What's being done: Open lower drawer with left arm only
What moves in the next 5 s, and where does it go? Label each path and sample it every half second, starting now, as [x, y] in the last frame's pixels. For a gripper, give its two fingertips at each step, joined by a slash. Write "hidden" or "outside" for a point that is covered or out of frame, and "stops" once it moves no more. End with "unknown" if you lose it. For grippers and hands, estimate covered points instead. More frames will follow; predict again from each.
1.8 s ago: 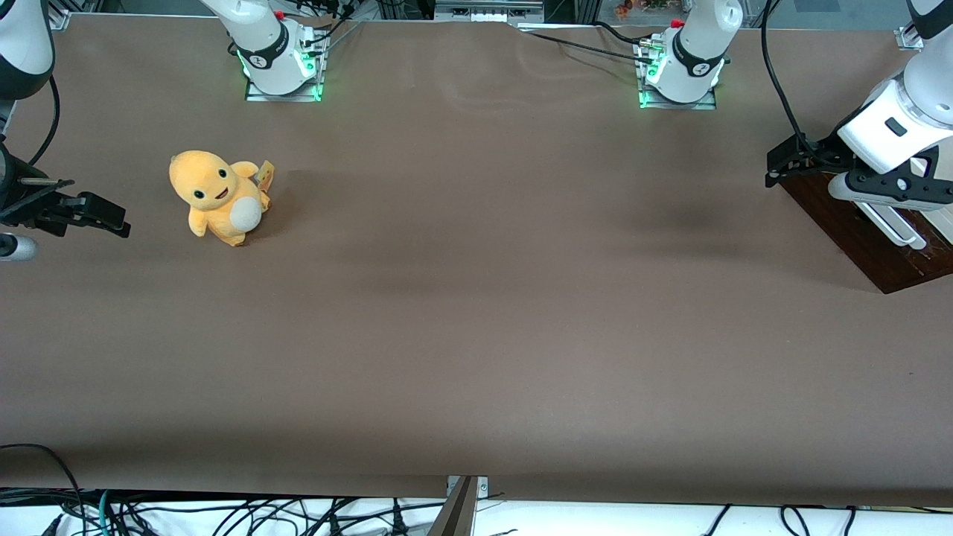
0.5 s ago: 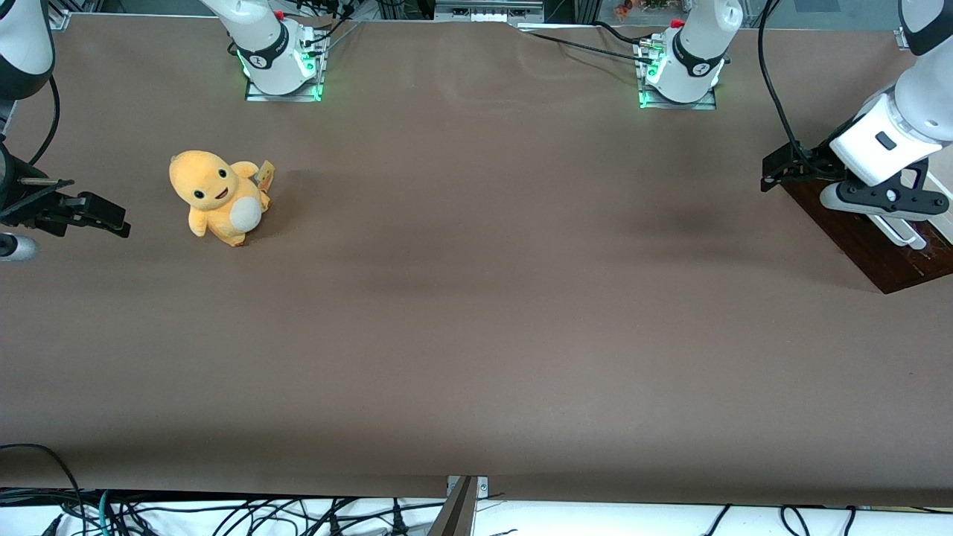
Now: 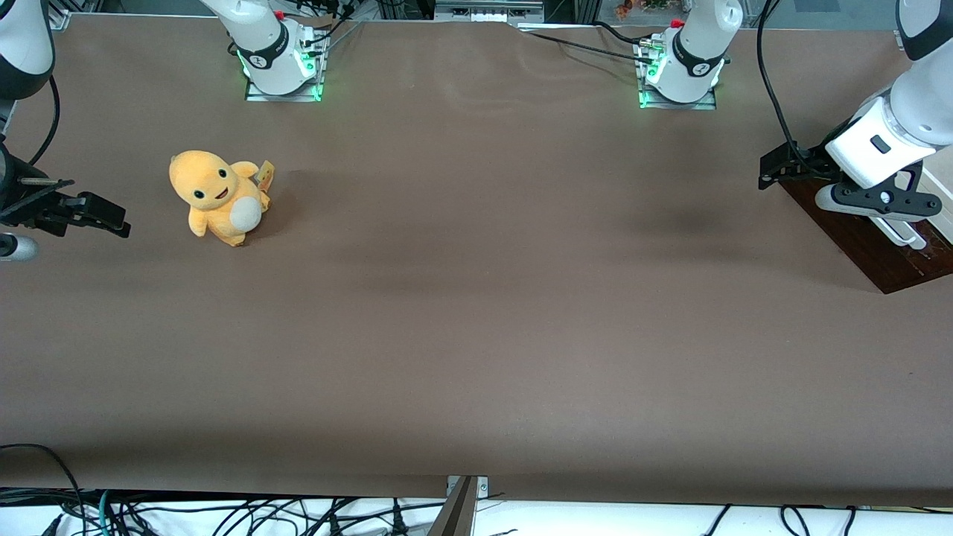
gripper: [762, 185]/[819, 193] [758, 184]/[815, 192] [782, 211]/[841, 208] [811, 228]/[871, 211] [796, 219]/[837, 193] [835, 218]/[872, 194] [836, 221]/[866, 203] [850, 216]/[875, 200] [856, 211]/[877, 199] [863, 210]/[874, 203] [866, 209]/[874, 204]

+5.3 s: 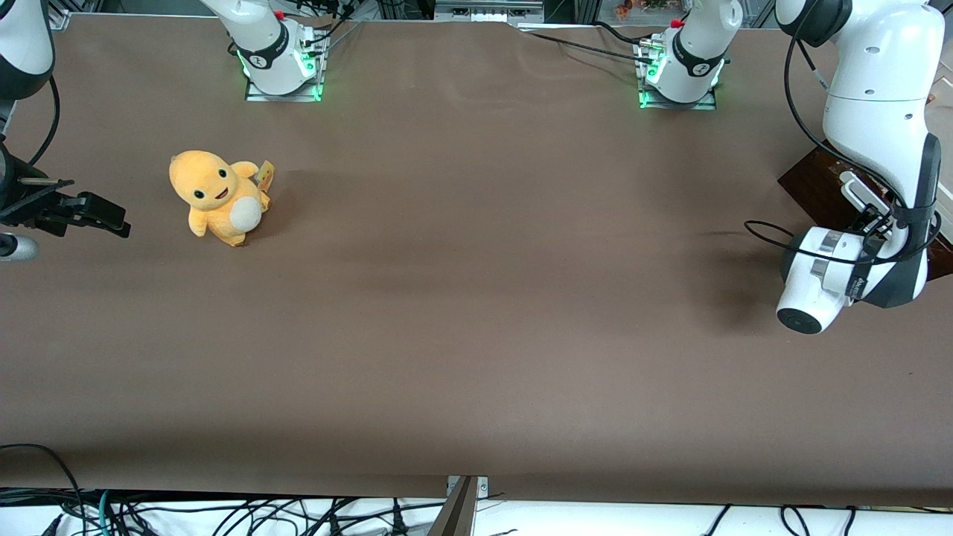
dark wooden drawer with white handle: [917, 203] [912, 205] [904, 211] [901, 213] [899, 215] stops
gripper: [866, 210]/[873, 206] [861, 214]/[868, 210] [852, 222]/[860, 217] [849, 225]/[856, 221] [849, 225]/[856, 221] [845, 227]/[852, 223] [844, 228]/[851, 224] [832, 237]/[860, 223] [816, 250]/[860, 229] [800, 264]/[857, 246] [762, 269]/[817, 252]

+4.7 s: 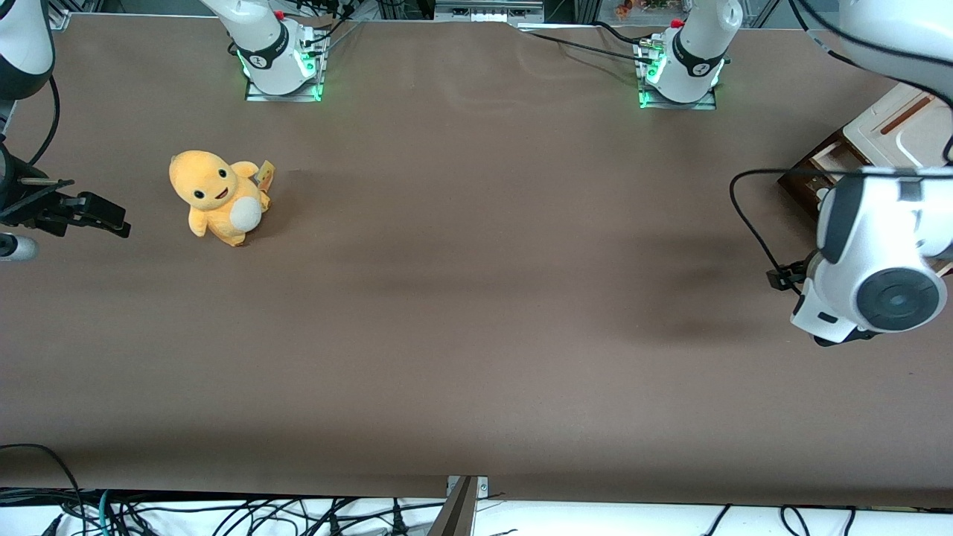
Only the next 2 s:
gripper: [785, 269]/[841, 251] [759, 262]/[816, 250] [758, 229]/[816, 231] [759, 195]/[816, 198] [760, 197]/[817, 199]

